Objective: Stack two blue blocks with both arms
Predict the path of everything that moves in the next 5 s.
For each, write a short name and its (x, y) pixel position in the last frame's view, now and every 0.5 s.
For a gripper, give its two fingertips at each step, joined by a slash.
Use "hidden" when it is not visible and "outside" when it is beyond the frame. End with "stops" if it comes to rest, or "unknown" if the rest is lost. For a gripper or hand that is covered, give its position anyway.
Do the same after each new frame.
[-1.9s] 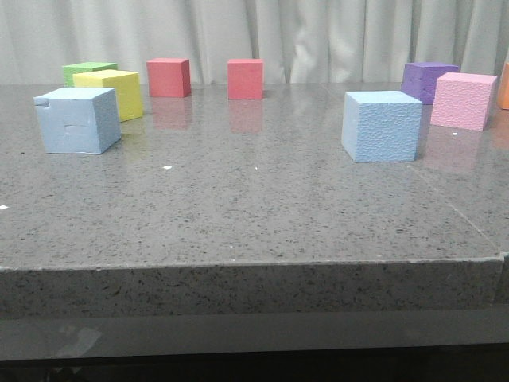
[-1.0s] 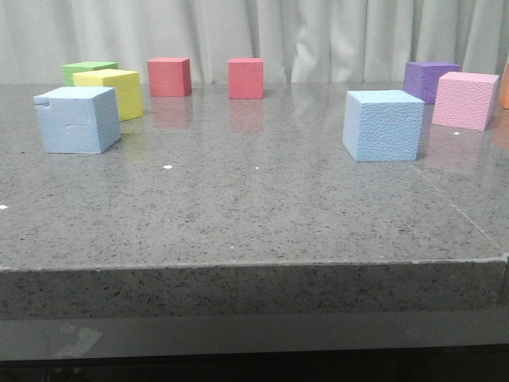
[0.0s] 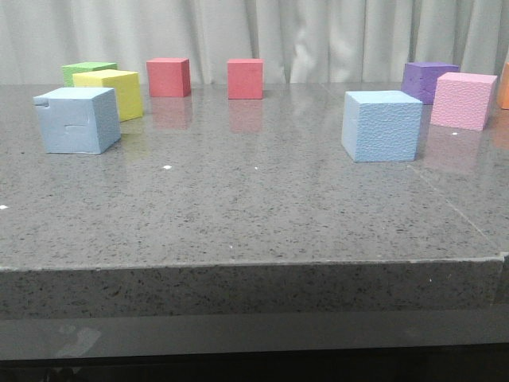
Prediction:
light blue foam block: (382, 126) (382, 126) (382, 126) (382, 126) (382, 126) (382, 126) (382, 126) (374, 101) (353, 53) (266, 95) (262, 116)
robot's right gripper: outside outside outside outside outside (359, 24)/(428, 34) (328, 68)/(389, 78) (337, 102)/(382, 108) (304, 24)/(340, 27) (234, 86)/(238, 70) (220, 120)/(223, 98)

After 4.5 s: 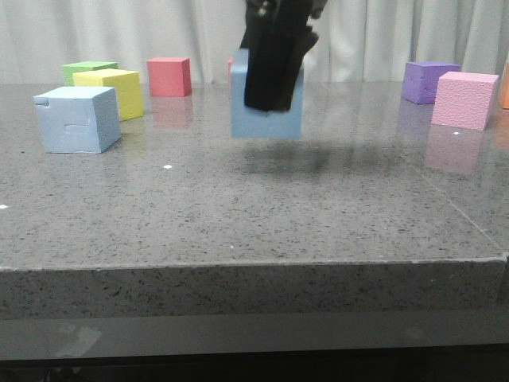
light blue foam block: (266, 94) (262, 115) (258, 136) stops
light blue foam block: (78, 120) (78, 120) (78, 120) (78, 120) (78, 120) (78, 120) (78, 120) (78, 120) (78, 120) (80, 115) (83, 108)
robot's left gripper: outside outside outside outside outside outside outside outside outside (45, 19)/(99, 25) (65, 74)/(116, 78)
robot's right gripper: (237, 81)/(241, 66) (223, 124)/(225, 102) outside outside outside outside outside outside stops

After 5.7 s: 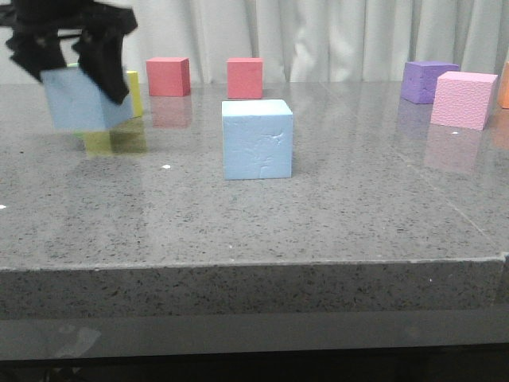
light blue foam block: (87, 99) (151, 79) (214, 59) (263, 46) (259, 58) (259, 64) (259, 70) (258, 74) stops
robot's left gripper: (82, 54)/(118, 56) outside outside outside outside/(270, 12) (269, 1)/(268, 17) (270, 1)/(268, 20) outside/(268, 20) outside outside outside

